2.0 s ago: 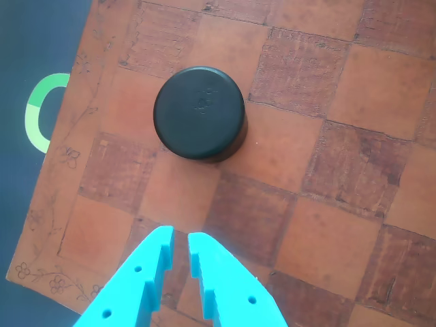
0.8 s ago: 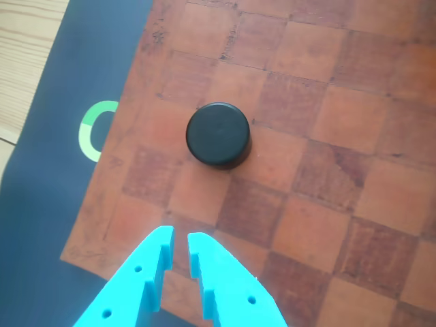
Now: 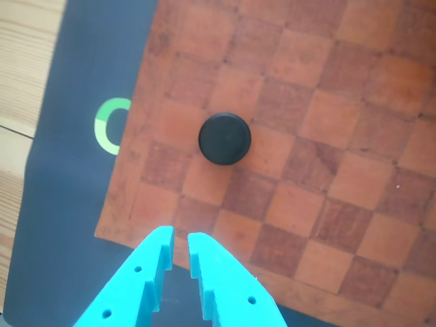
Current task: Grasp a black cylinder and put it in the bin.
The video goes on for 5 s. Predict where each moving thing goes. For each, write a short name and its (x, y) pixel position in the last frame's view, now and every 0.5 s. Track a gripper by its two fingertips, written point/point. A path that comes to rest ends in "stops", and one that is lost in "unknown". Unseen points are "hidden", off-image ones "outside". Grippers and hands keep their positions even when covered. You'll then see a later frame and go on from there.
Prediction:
black cylinder: (225, 139) (240, 159) (263, 209) (258, 224) (247, 233) (232, 239) (223, 243) (223, 243) (223, 243) (223, 243) (211, 181)
turquoise gripper: (168, 228)/(195, 234) (168, 228)/(203, 233) (168, 228)/(310, 230) (168, 228)/(335, 234) (167, 228)/(327, 233) (167, 228)/(297, 230) (166, 228)/(279, 228) (166, 228)/(279, 228) (166, 228)/(279, 228) (166, 228)/(279, 228) (168, 228)/(306, 230)

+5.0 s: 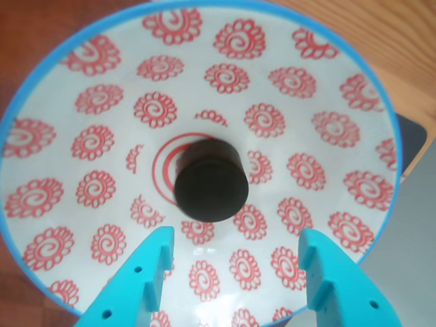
black cylinder: (211, 181) (238, 133) (265, 86) hidden hidden hidden hidden hidden hidden hidden hidden
turquoise gripper: (168, 228)/(306, 230) (168, 228)/(266, 230) (168, 228)/(227, 231) (168, 228)/(207, 232) (168, 228)/(200, 234) (168, 228)/(196, 234) stops

